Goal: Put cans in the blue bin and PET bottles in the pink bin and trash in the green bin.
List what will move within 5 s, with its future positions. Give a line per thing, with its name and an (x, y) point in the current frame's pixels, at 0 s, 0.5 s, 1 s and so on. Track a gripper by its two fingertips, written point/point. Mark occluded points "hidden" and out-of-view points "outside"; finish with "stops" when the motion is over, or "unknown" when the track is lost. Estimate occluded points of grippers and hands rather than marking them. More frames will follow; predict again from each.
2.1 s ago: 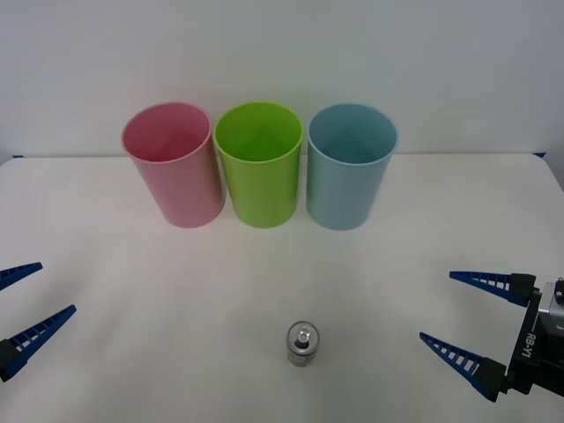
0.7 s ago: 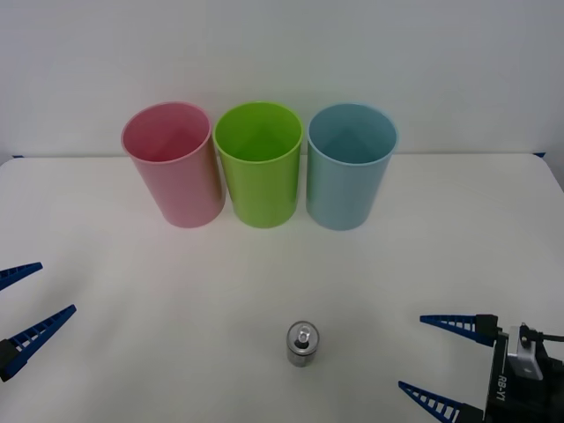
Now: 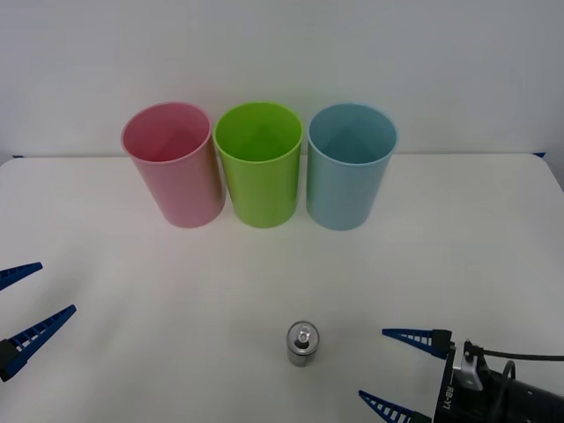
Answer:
small drink can: (302, 344) (302, 344) (302, 344) (302, 344) (302, 344) (302, 344) (302, 345) (300, 347) (303, 340) (316, 320) (348, 275)
robot's right gripper: (362, 389)/(384, 332) (331, 386)/(356, 331) (309, 374)/(336, 322) (300, 374)/(328, 322) (289, 368)/(317, 317) (286, 369)/(314, 317) (290, 357)/(306, 327) (294, 343)/(295, 342) (294, 339)/(295, 337) (309, 315)/(311, 313) (344, 268)/(345, 266)

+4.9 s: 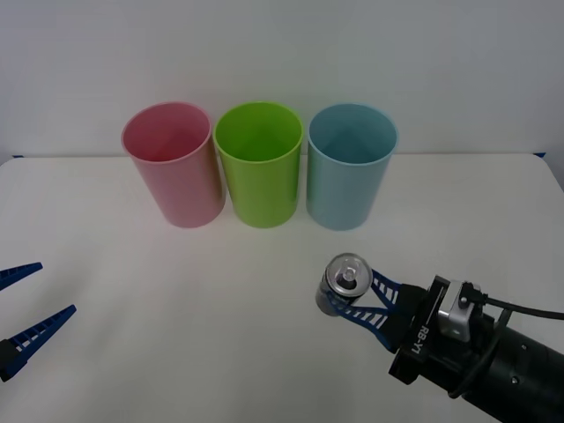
small drink can: (344, 285) (379, 213) (374, 144) (359, 92) (353, 80) (354, 94) (355, 101) (357, 103) hidden (343, 171) (342, 172)
robot's right gripper: (338, 276)/(340, 274) (374, 201)/(376, 199) (374, 124)/(377, 122) (352, 75)/(354, 74) (347, 61)/(349, 61) (347, 84)/(349, 84) (350, 89)/(352, 89) (350, 93)/(356, 91) (329, 102)/(376, 83) (321, 94)/(373, 73) (333, 112)/(386, 84)

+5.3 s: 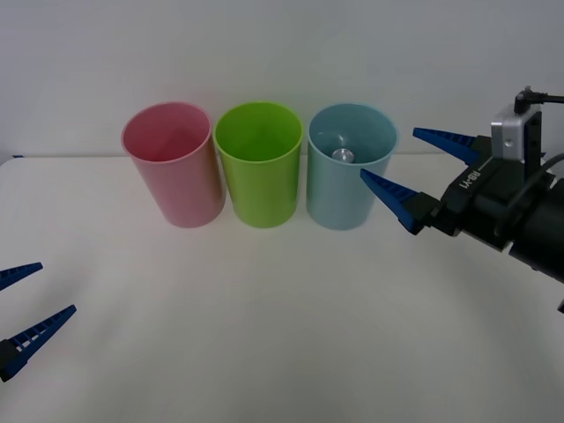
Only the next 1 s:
robot's right gripper: (364, 163)/(413, 127) (399, 257)/(437, 210) (426, 322)/(453, 269)

